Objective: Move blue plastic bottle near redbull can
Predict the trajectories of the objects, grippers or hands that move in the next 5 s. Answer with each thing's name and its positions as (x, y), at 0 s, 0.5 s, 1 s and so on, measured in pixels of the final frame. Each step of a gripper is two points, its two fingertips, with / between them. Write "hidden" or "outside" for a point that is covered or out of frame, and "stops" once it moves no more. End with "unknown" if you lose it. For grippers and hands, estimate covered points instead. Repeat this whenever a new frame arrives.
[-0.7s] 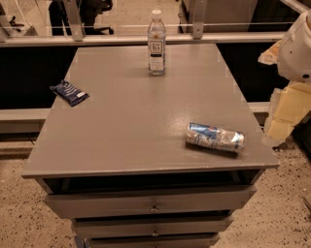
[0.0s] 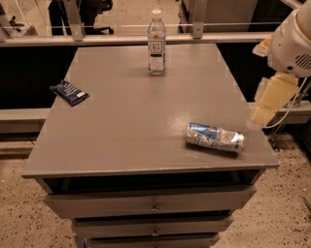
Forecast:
clear plastic bottle with white cap: (156, 45) (156, 45) (156, 45) (156, 45) (156, 45) (156, 45) (157, 44) (159, 44) (173, 47) (198, 56) (223, 67)
robot gripper: (252, 127)/(254, 51) (223, 99)/(237, 36) (195, 71)/(220, 22) (170, 63)/(196, 23) (151, 59)/(178, 26) (144, 53)/(163, 28) (144, 48)/(156, 33) (146, 47)/(154, 37) (161, 52)/(170, 39) (185, 63)/(195, 46) (209, 75)/(218, 56)

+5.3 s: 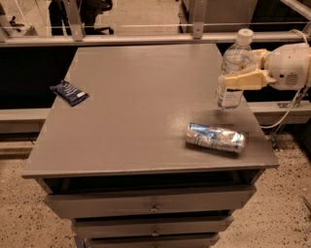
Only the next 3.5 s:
clear plastic bottle with white cap: (235, 72) (234, 84) (227, 90) (221, 94) (218, 97) stops
robot gripper: (221, 81)/(229, 61) (221, 92)/(230, 72) (215, 98)/(224, 78) (209, 103)/(217, 82) (205, 109)/(214, 86) (222, 120)/(232, 73) outside outside

